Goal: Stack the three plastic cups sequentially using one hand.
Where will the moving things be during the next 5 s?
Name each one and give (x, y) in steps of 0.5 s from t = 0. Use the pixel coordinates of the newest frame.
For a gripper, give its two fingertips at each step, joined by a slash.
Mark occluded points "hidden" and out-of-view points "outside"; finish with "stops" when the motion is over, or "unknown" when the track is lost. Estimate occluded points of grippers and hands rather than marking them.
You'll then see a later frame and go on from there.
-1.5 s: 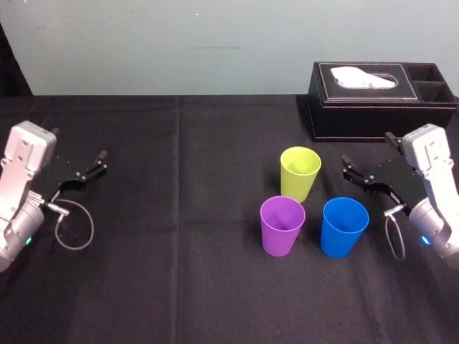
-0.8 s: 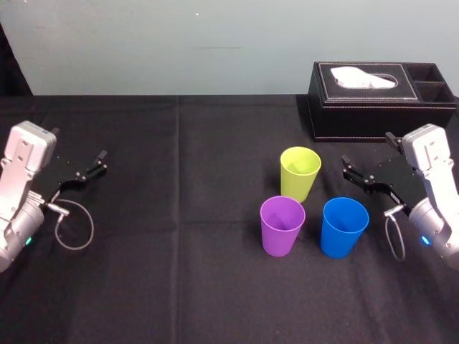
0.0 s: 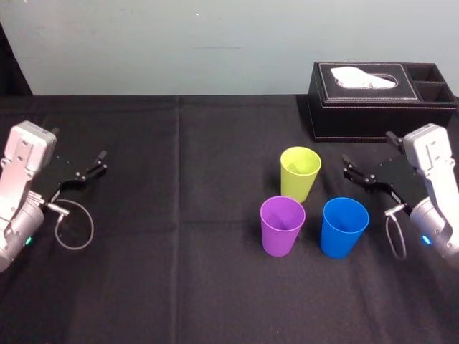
blue plastic cup: (344, 227) (344, 227) (344, 227) (344, 227) (344, 227) (344, 227) (344, 227) (344, 227) (344, 227) (345, 226) (336, 197)
robot's right gripper: (346, 156)/(386, 136) (366, 157)/(408, 137) (378, 212)/(417, 189) (375, 252)/(412, 228) (345, 258)/(379, 231) (335, 252)/(369, 227) (327, 241)/(363, 218) (319, 231)/(355, 209) (315, 230)/(351, 209) (319, 227)/(346, 211) (317, 197)/(344, 179)

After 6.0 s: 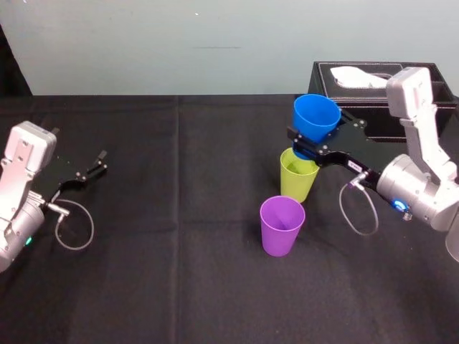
blue plastic cup: (315, 126) (311, 132) (308, 138) (306, 144) (299, 169) stops
robot's right gripper: (289, 128)/(315, 112) (286, 134)/(311, 117) (284, 141)/(308, 125) (282, 146)/(306, 131) (279, 149)/(311, 128) (282, 145)/(315, 122) (309, 188)/(342, 164) (313, 241)/(342, 210) (294, 263)/(321, 231) (279, 251)/(307, 220) (270, 242)/(298, 213)

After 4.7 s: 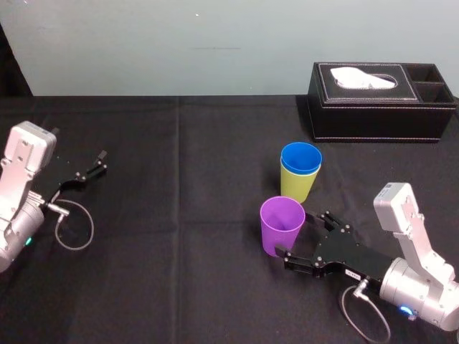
purple plastic cup: (282, 226) (282, 226) (282, 226) (283, 225) (283, 222) (289, 195) (295, 171) (300, 148) (305, 126) (306, 129) (306, 134)
robot's right gripper: (276, 246)/(304, 217) (265, 239)/(294, 211) (258, 233)/(287, 205) (259, 232)/(286, 206) (262, 229)/(283, 208) (264, 206)/(285, 182) (274, 158)/(296, 134) (278, 134)/(300, 113) (282, 131)/(304, 111) (283, 132)/(306, 114) (284, 138)/(306, 120)

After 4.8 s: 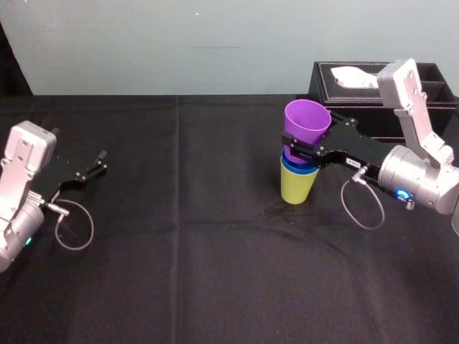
purple plastic cup: (306, 131) (306, 138) (303, 149) (301, 160) (301, 164) stops
robot's right gripper: (284, 135)/(306, 117) (283, 142)/(305, 124) (284, 144)/(306, 126) (280, 147)/(311, 123) (287, 138)/(318, 114) (333, 125)/(373, 111) (347, 155)/(386, 145) (348, 160)/(386, 151) stops

